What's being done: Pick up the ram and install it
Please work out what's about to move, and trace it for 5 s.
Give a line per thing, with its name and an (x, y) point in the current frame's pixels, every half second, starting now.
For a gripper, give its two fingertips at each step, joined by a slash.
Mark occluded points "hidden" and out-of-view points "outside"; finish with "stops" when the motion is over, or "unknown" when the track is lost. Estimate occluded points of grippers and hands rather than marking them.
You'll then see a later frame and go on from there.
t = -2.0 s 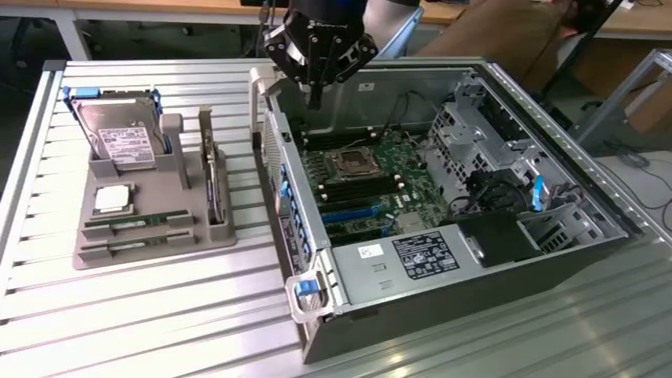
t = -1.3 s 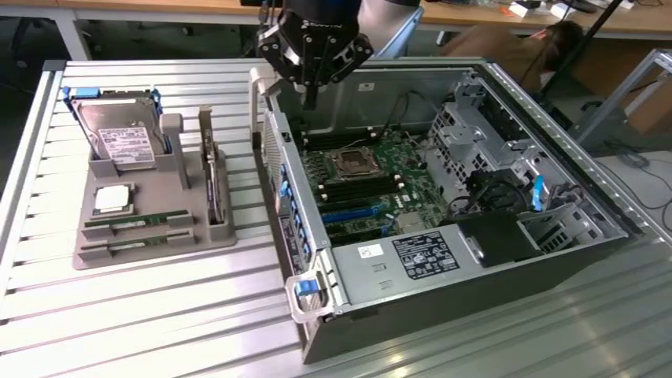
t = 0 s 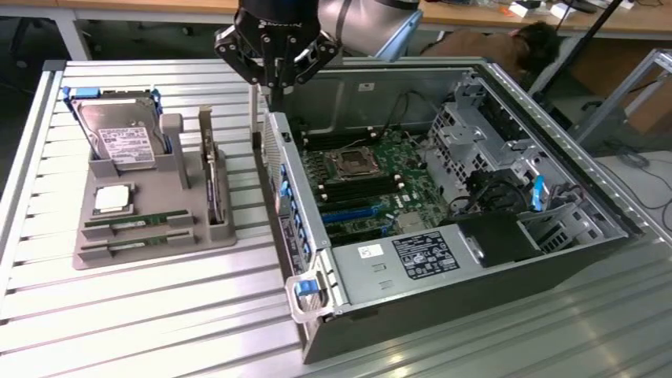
black robot gripper: (275, 111)/(279, 111) (265, 112)/(269, 112) (253, 113)/(257, 113) (240, 113)/(245, 113) (231, 114)/(236, 114) (221, 115)/(226, 115) (210, 116)/(215, 116) (199, 116)/(204, 116) (187, 117)/(193, 117) (176, 118)/(181, 117) (165, 119)/(170, 118)

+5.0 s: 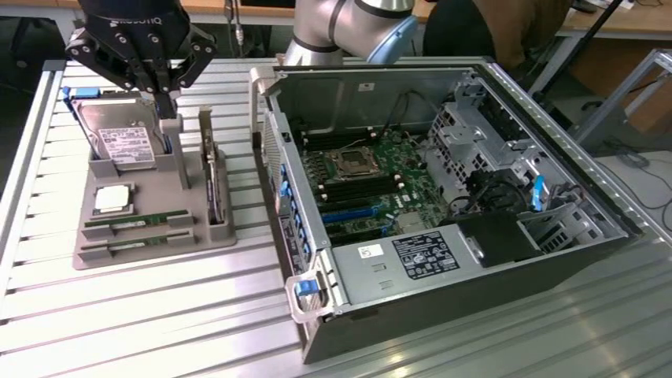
black robot gripper: (165, 119)/(170, 118) (154, 119)/(159, 118) (143, 120)/(149, 119) (133, 120)/(138, 120) (122, 121)/(127, 121) (116, 122)/(121, 121) (110, 123)/(116, 122) (111, 126)/(116, 125) stops

